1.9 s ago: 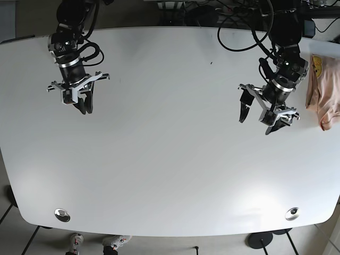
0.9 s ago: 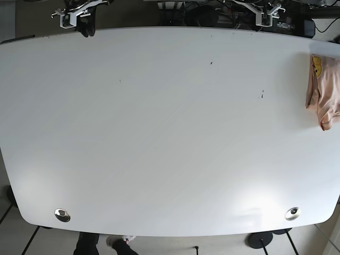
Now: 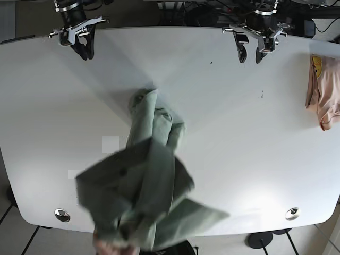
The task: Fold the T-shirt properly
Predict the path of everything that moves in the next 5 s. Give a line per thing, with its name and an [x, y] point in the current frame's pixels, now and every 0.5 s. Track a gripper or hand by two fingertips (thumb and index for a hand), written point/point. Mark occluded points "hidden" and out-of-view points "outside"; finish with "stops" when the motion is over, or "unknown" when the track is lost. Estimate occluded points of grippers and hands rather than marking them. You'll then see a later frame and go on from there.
green polo shirt: [148, 183] [162, 120] [162, 120] [163, 120] [165, 118] [159, 130] [153, 156] [145, 171] [140, 173] [142, 170] [171, 206]
folded pink T-shirt: [325, 90] [325, 90] [326, 88] [317, 133] hidden hidden hidden hidden hidden hidden hidden
human hand: [131, 244]/[116, 237] [222, 196]/[218, 181] [334, 105]/[307, 89] [316, 158]/[305, 149] outside outside outside outside outside outside outside
robot's left gripper: [257, 58]/[244, 58] [255, 75]/[241, 74] [258, 85]/[236, 83] [258, 86]/[236, 85] [258, 86]/[236, 84] [258, 88]/[235, 87] [229, 106]/[206, 100] [209, 131]/[189, 124] [192, 148]/[176, 138] [215, 149]/[214, 148] [276, 246]/[275, 245]
robot's right gripper: [89, 60]/[85, 60] [104, 85]/[96, 88] [168, 60]/[151, 77] [178, 60]/[163, 78] [182, 73]/[180, 75] [166, 123]/[164, 126] [143, 236]/[140, 239] outside outside [106, 253]/[103, 254] outside

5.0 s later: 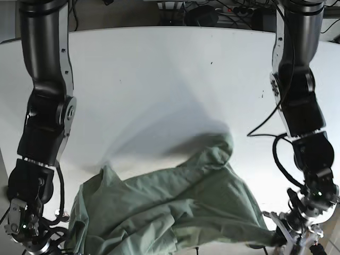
green polo shirt: [171, 206] [173, 229] [186, 150] [191, 123] [194, 106] [194, 106] [194, 106] [194, 106] [194, 105] [181, 122] [173, 192]
robot's left gripper: [276, 246]/[275, 245] outside [302, 126]/[301, 126] [316, 68]/[316, 68] [322, 83]/[305, 79] [308, 128]/[291, 123] [309, 141]/[291, 142] [294, 148]/[274, 151] [262, 147]/[261, 147] [261, 167]/[260, 166] outside
robot's right gripper: outside outside [81, 132]/[79, 132] [95, 75]/[93, 76] [104, 83]/[75, 89] [91, 116]/[69, 116] [102, 112]/[101, 112] [103, 112]/[102, 113] [103, 113]/[101, 113] [82, 129]/[81, 129] [52, 244]/[50, 244]

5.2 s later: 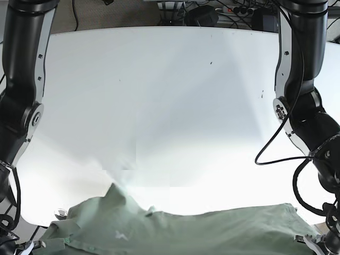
green polo shirt: [173, 231] [178, 150] [182, 111] [179, 104] [179, 103] [177, 100] [172, 96] [172, 96] [176, 93] stops
robot's left gripper: outside [295, 153]/[294, 152] [295, 89]/[294, 89] [314, 78]/[299, 74] [303, 66]/[289, 63] [301, 64]/[299, 63] [303, 58]/[291, 55] [289, 54]/[275, 50] [301, 52]/[299, 51] [309, 58]/[300, 57] [289, 102]/[279, 100]
robot's right gripper: outside [75, 137]/[73, 138] [87, 69]/[86, 70] [85, 60]/[60, 67] [103, 66]/[84, 73] [88, 61]/[87, 61] [94, 50]/[82, 56] [97, 52]/[82, 58] [91, 46]/[89, 47] [104, 45]/[86, 54] [95, 128]/[77, 132]

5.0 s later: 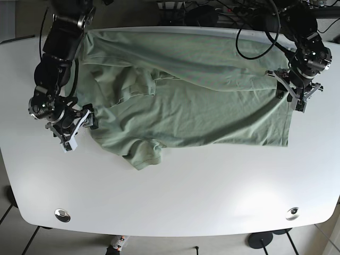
green polo shirt: [175, 92] [176, 92] [176, 92] [177, 96] [181, 106] [179, 97] [178, 88] [177, 85] [176, 84] stops
robot's left gripper: [289, 102]/[279, 100] [300, 118]/[289, 119] [300, 136]/[282, 143] [270, 145]/[269, 145] [288, 157]/[287, 157] [291, 110]/[290, 110] [296, 115]/[281, 111] [290, 102]/[276, 99] [288, 97]/[274, 95] [289, 97]/[275, 95] [284, 92]/[271, 90]
robot's right gripper: [95, 128]/[77, 132] [113, 136]/[99, 138] [109, 135]/[108, 135] [109, 135]/[108, 135] [89, 153]/[88, 153] [84, 95]/[83, 95] [110, 111]/[86, 121] [121, 113]/[111, 115] [98, 106]/[97, 106] [92, 83]/[79, 87] [113, 79]/[110, 80]

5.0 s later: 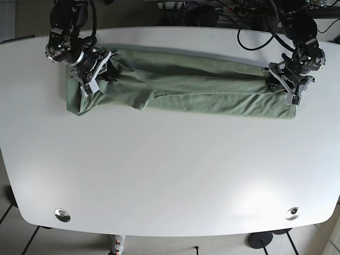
green polo shirt: [175, 82] [174, 92] [174, 101] [173, 110] [144, 111] [141, 111] [141, 111] [142, 110] [143, 110] [144, 110] [146, 110]
robot's left gripper: [284, 92]/[271, 90] [294, 96]/[284, 97] [298, 98]/[284, 105] [282, 111]/[280, 111] [210, 122]/[208, 121] [188, 118]/[184, 116] [166, 130]/[150, 119] [222, 123]/[216, 121] [221, 109]/[221, 109] [221, 110]/[221, 110] [214, 109]/[214, 109]
robot's right gripper: [113, 79]/[110, 80] [107, 112]/[105, 113] [107, 112]/[104, 113] [106, 112]/[104, 113] [106, 112]/[104, 113] [106, 112]/[104, 113] [107, 112]/[104, 113] [86, 128]/[68, 128] [75, 120]/[62, 112] [96, 115]/[92, 114] [108, 123]/[106, 124]

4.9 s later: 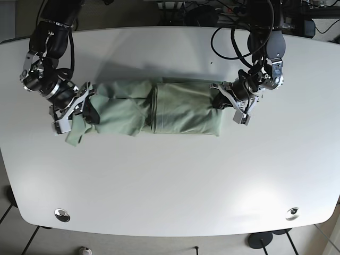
green polo shirt: [144, 108] [150, 116] [160, 119] [165, 119] [167, 118] [168, 118] [172, 116] [178, 112] [178, 112] [182, 116] [184, 131]
robot's left gripper: [218, 110]/[218, 109] [200, 111]/[200, 111] [200, 111]/[200, 111] [201, 112]/[201, 112] [235, 111]/[235, 111] [251, 101]/[251, 101] [251, 102]/[251, 102] [250, 114]/[250, 114] [202, 104]/[202, 104] [215, 106]/[215, 106] [222, 144]/[222, 144]
robot's right gripper: [96, 123]/[94, 124] [152, 120]/[149, 122] [179, 124]/[177, 125] [201, 117]/[184, 128] [201, 113]/[177, 131] [196, 117]/[193, 120] [219, 109]/[218, 111] [211, 118]/[193, 132] [130, 150]/[129, 151] [136, 139]/[134, 140] [127, 117]/[126, 118]

